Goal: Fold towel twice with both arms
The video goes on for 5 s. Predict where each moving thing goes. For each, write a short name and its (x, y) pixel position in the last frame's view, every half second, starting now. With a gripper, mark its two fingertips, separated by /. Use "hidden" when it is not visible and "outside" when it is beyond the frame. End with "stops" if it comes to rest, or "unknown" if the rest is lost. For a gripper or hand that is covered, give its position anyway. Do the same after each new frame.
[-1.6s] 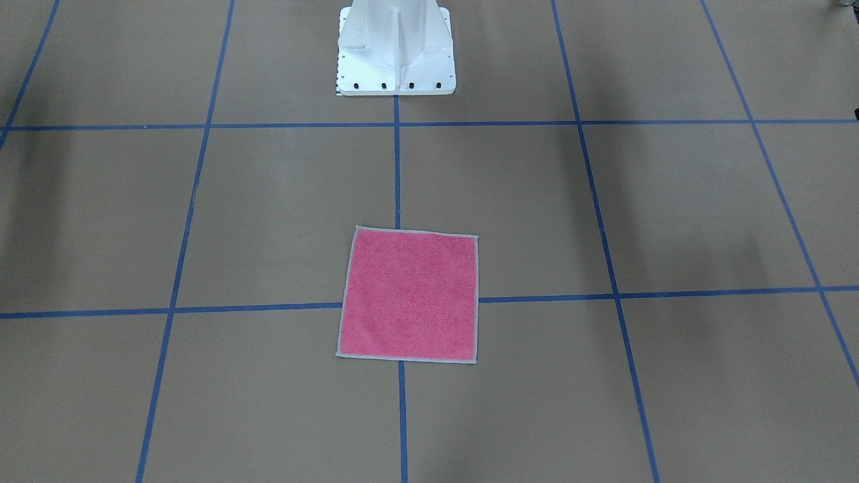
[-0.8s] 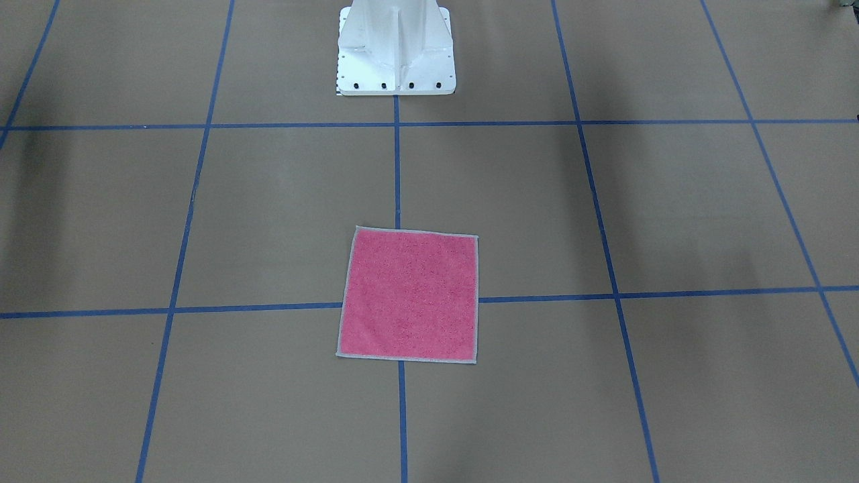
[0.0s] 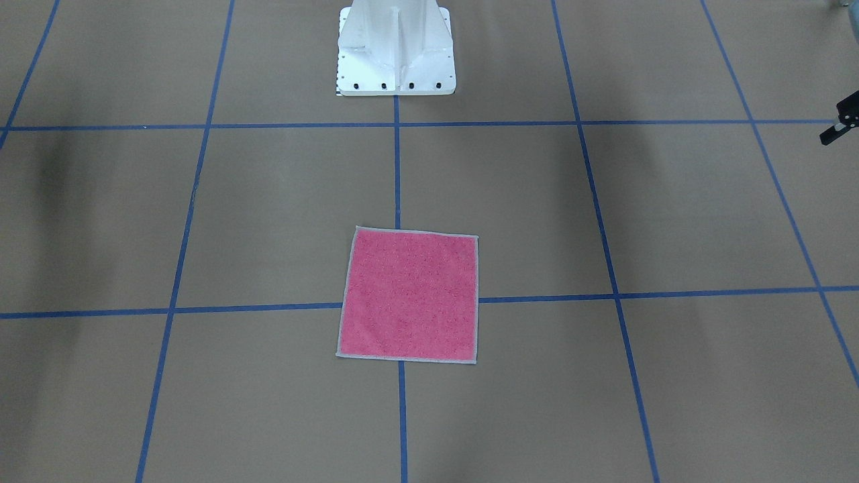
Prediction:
robot's left gripper: outside/(822, 142) (786, 201)/(739, 184) (702, 219)/(655, 209) (647, 232)/(602, 230) (608, 245)/(566, 245) (579, 244)/(538, 245) (574, 242)/(533, 244) (574, 242)/(533, 243) (573, 241)/(532, 243) (571, 241)/(530, 242) (555, 239)/(515, 241)
robot's right gripper: outside (87, 225)/(37, 229) (213, 232)/(166, 229) (298, 225)/(256, 215) (336, 222)/(299, 205) (360, 229)/(335, 208) (364, 231)/(347, 215) (366, 234)/(355, 224) (365, 234)/(357, 227) stops

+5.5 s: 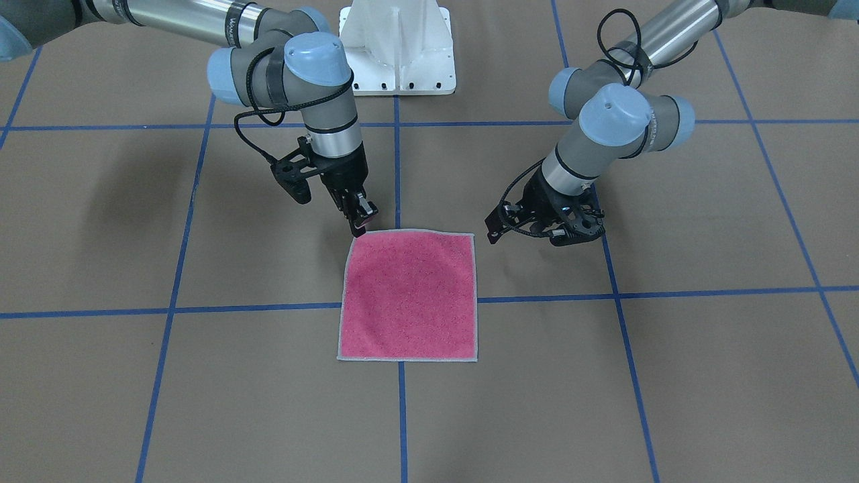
robot's left gripper: (531, 236)/(492, 241) (507, 235)/(469, 242) (494, 232)/(457, 239) (475, 224)/(438, 230) (463, 216)/(425, 220) (458, 217)/(418, 216) (460, 222)/(419, 220) (460, 227)/(419, 225) (458, 228)/(417, 225) (445, 224)/(403, 220) (449, 232)/(407, 229)

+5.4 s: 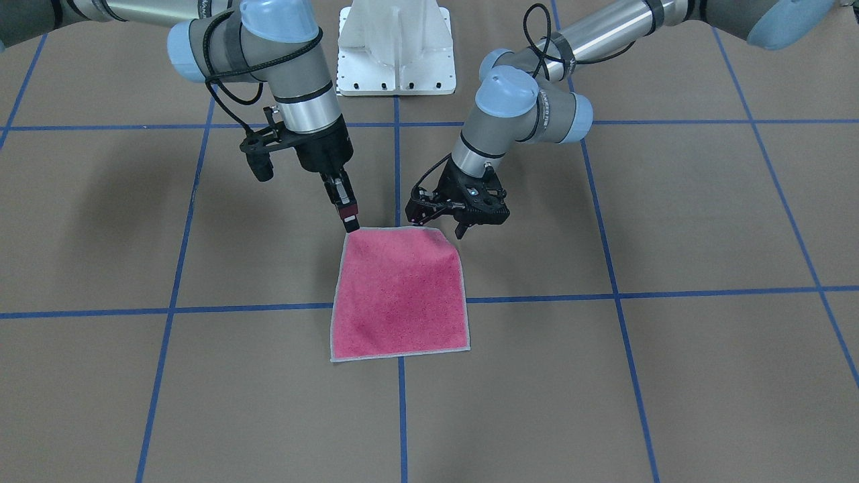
pink and grey towel: (400, 293) (399, 292) (399, 291) (399, 291) (399, 291) (399, 291) (399, 291) (399, 287) (399, 279) (397, 264) (396, 257)
robot's left gripper: (454, 238)/(414, 236) (465, 237)/(427, 233) (462, 233)/(428, 229) (452, 232)/(434, 230) (449, 232)/(436, 230) (448, 231)/(436, 230) (445, 230)/(437, 229) (441, 229)/(440, 229) (442, 214)/(441, 214) (438, 204)/(438, 204) (440, 207)/(439, 207)
robot's right gripper: (353, 230)/(353, 230) (351, 231)/(351, 231) (350, 231)/(350, 231) (350, 231)/(350, 231) (350, 231)/(350, 231) (351, 231)/(351, 231) (351, 231)/(351, 231) (351, 231)/(351, 231) (338, 229)/(338, 229) (350, 194)/(350, 194) (347, 197)/(347, 197)

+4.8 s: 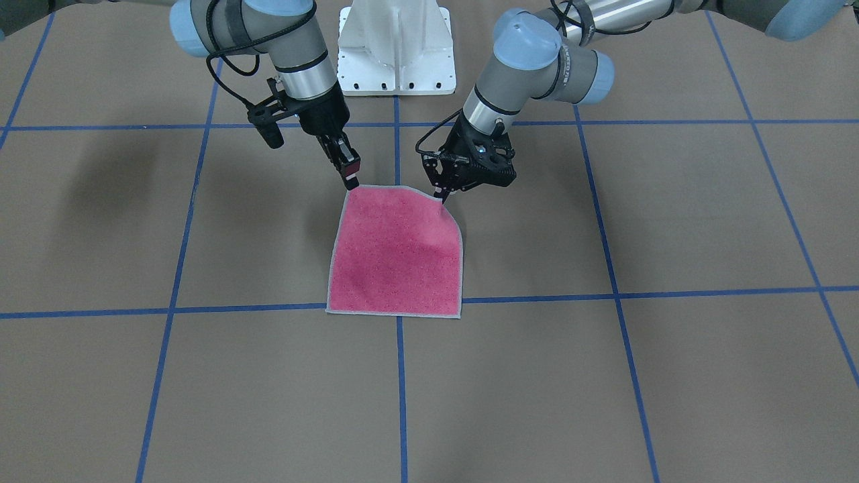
pink and grey towel: (396, 254) (395, 263) (395, 273) (395, 282) (395, 284) (394, 287) stops
robot's left gripper: (437, 202)/(436, 202) (443, 221)/(442, 221) (437, 254)/(436, 254) (443, 277)/(443, 277) (447, 283)/(446, 283) (446, 288)/(445, 288) (450, 294)/(448, 294) (465, 310)/(437, 313) (479, 303)/(431, 305) (486, 292)/(447, 298) (481, 272)/(449, 284)
robot's right gripper: (353, 188)/(353, 188) (337, 213)/(337, 213) (339, 239)/(339, 239) (331, 255)/(331, 255) (330, 261)/(330, 261) (334, 270)/(334, 270) (335, 281)/(335, 281) (333, 295)/(319, 281) (323, 293)/(287, 270) (270, 286)/(225, 272) (221, 274)/(166, 268)

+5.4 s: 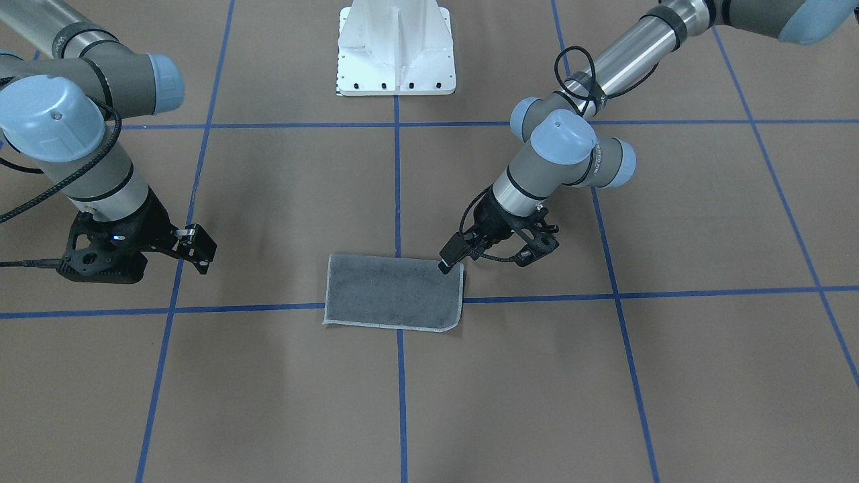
pink and grey towel: (393, 291) (393, 291) (393, 291) (393, 291) (393, 291) (426, 273) (463, 252) (449, 251) (434, 250) (422, 251) (417, 258)
robot's left gripper: (469, 260)/(441, 272) (465, 261)/(448, 268) (461, 263)/(451, 267) (459, 264)/(452, 267) (454, 264)/(453, 264) (473, 244)/(473, 244) (519, 217)/(519, 217) (506, 211)/(506, 211) (441, 212)/(440, 212) (397, 224)/(397, 224) (403, 241)/(402, 241)

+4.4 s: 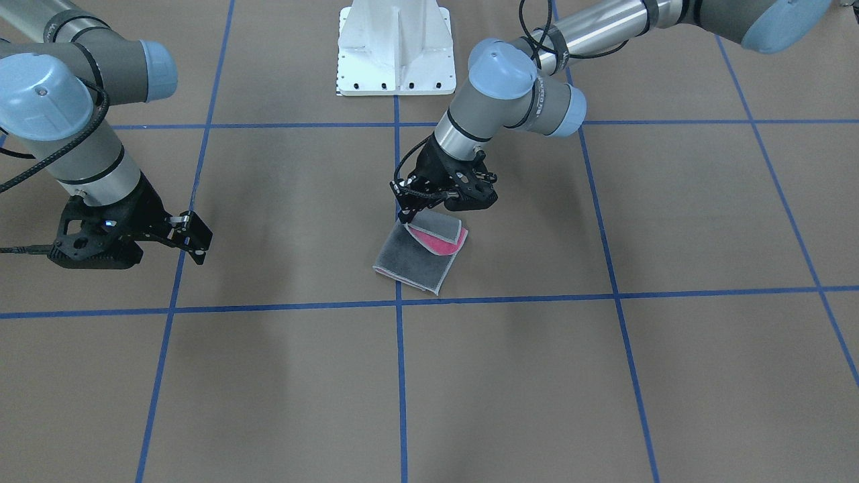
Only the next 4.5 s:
pink and grey towel: (423, 250) (418, 256) (414, 261) (413, 264) stops
robot's left gripper: (403, 220)/(403, 220) (399, 236)/(399, 236) (408, 250)/(408, 250) (404, 259)/(404, 259) (390, 274)/(390, 274) (387, 280)/(377, 284) (403, 264)/(360, 275) (461, 218)/(410, 222) (557, 190)/(503, 189) (692, 183)/(634, 174)
robot's right gripper: (201, 259)/(143, 258) (201, 259)/(144, 258) (202, 259)/(145, 258) (202, 260)/(145, 259) (202, 260)/(145, 259) (201, 261)/(144, 259) (200, 261)/(143, 259) (176, 261)/(117, 261) (64, 258)/outside outside

